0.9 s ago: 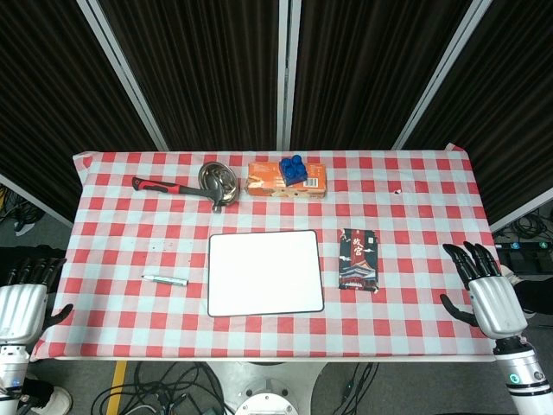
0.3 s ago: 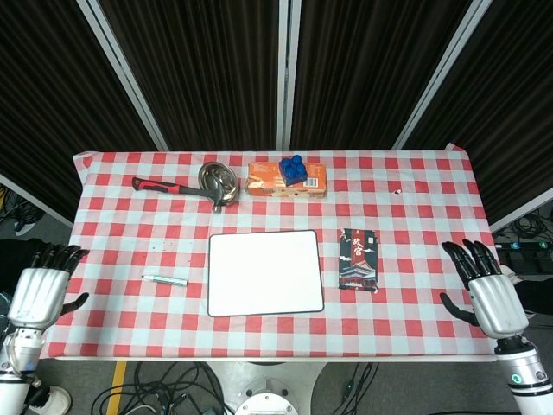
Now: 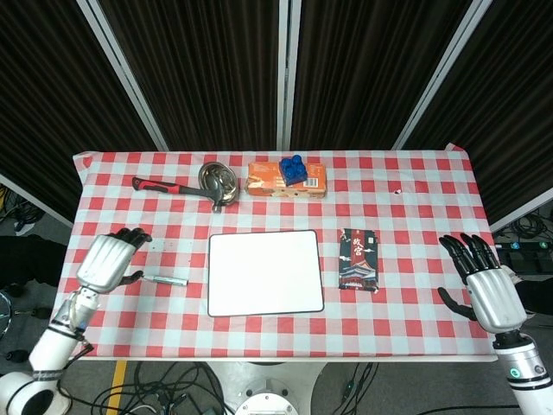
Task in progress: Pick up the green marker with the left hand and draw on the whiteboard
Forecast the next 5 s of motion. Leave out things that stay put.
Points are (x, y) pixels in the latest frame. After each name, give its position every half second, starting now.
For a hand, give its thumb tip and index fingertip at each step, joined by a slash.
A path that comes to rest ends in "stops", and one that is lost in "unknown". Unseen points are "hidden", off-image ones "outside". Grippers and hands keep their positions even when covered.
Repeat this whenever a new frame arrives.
green and white marker: (165, 280) (165, 280) (165, 280) (165, 280) (170, 276) (193, 270) (213, 270) (228, 273) (248, 271) (251, 263) (240, 274)
left hand: (142, 272)/(151, 239) (171, 278)/(179, 251) (180, 281)/(186, 262) (181, 282)/(185, 264) (184, 281)/(187, 266) (205, 275)/(209, 263) (224, 274)/(228, 262) (238, 277)/(242, 266) (258, 275)/(262, 265) (262, 268)/(265, 257) (251, 278)/(254, 268)
right hand: (439, 288)/(439, 239) (446, 288)/(447, 238) (448, 290)/(448, 239) (446, 290)/(447, 239) (446, 290)/(447, 239) (448, 290)/(449, 239) (449, 290)/(450, 239) (452, 291)/(454, 240) (457, 291)/(460, 240) (459, 291)/(462, 240) (455, 290)/(457, 240)

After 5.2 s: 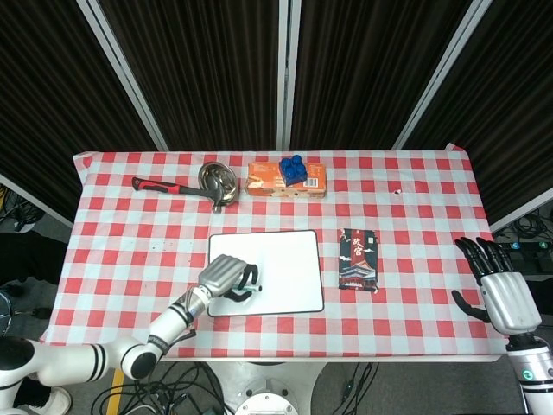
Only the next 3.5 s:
green and white marker: (241, 287) (237, 281) (242, 281) (255, 285) (236, 270) (188, 249) (178, 253) (172, 256)
left hand: (251, 292)/(254, 283) (248, 286)/(251, 276) (254, 286)/(257, 275) (266, 290)/(269, 280) (249, 276)/(253, 262) (191, 254)/(195, 229) (157, 256)/(157, 212) (137, 257)/(134, 201)
right hand: (454, 290)/(455, 240) (454, 291)/(456, 240) (455, 292)/(458, 241) (461, 293)/(464, 242) (463, 294)/(467, 243) (458, 293)/(461, 243) (462, 294)/(466, 244) (464, 294)/(468, 244)

